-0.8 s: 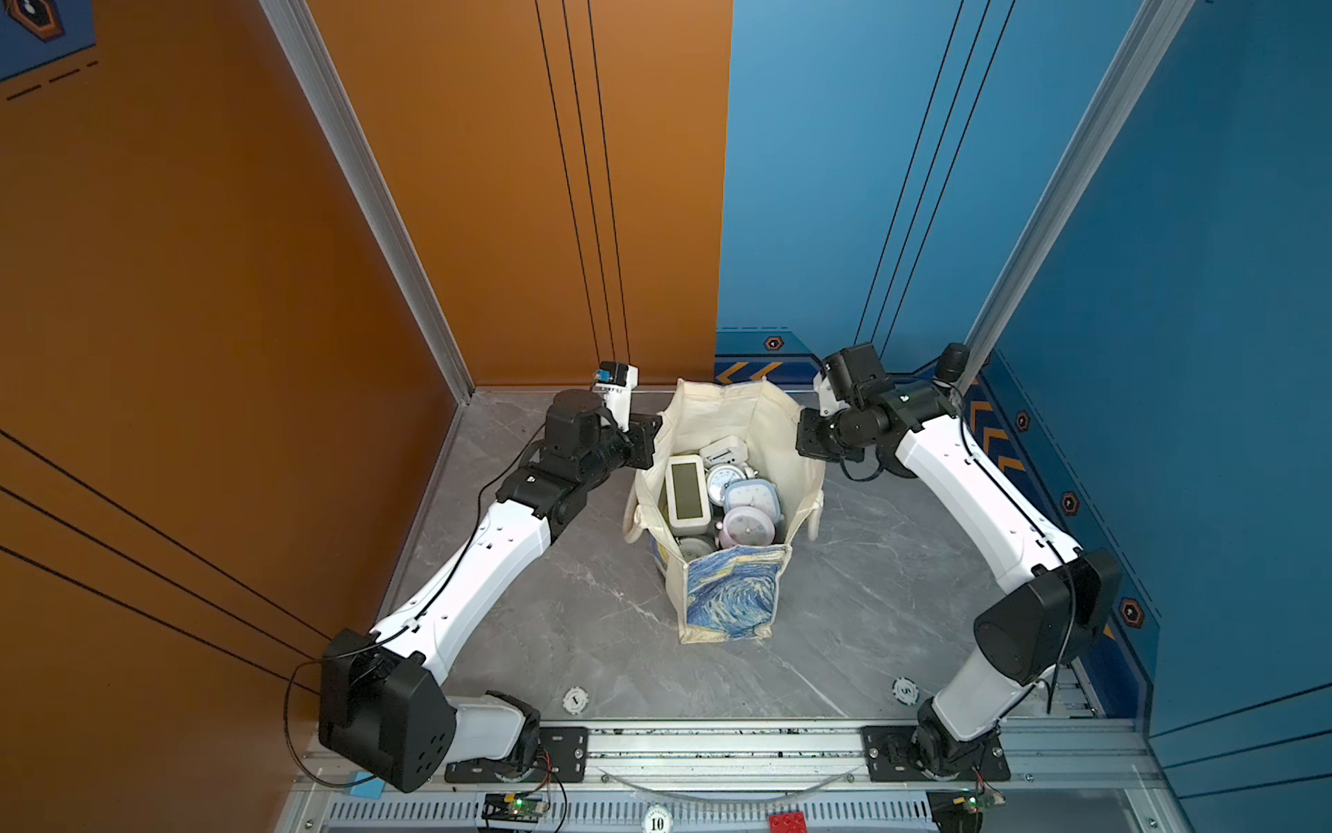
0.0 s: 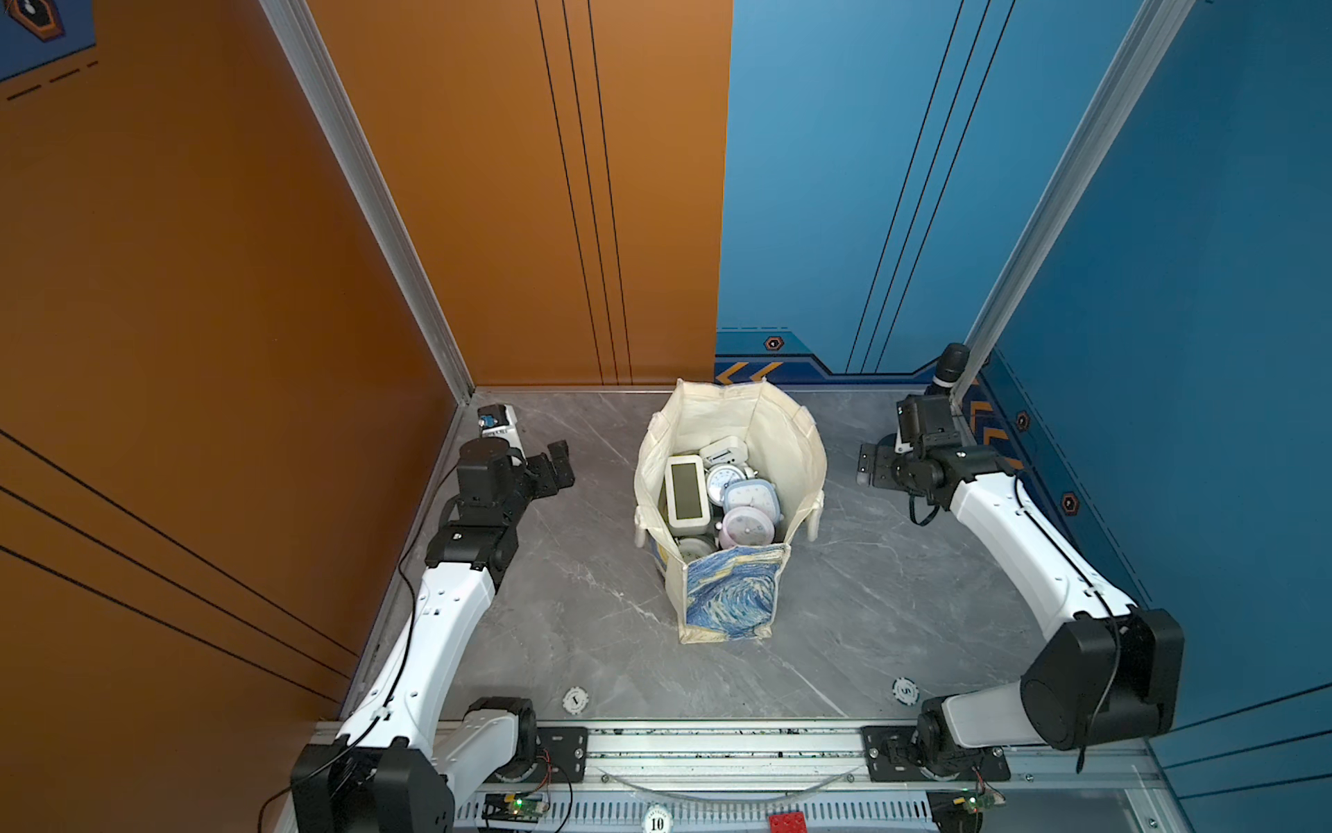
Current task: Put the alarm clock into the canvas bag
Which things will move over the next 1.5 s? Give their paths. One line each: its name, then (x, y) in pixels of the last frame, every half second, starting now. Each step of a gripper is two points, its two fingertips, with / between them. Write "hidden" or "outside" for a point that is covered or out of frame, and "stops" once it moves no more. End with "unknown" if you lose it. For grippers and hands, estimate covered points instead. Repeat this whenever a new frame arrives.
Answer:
robot's left gripper: (516, 455)/(567, 444) (507, 503)/(558, 498) (520, 506)/(568, 503) (532, 503)/(580, 504)
robot's right gripper: (866, 467)/(923, 475) (874, 498)/(927, 507) stops

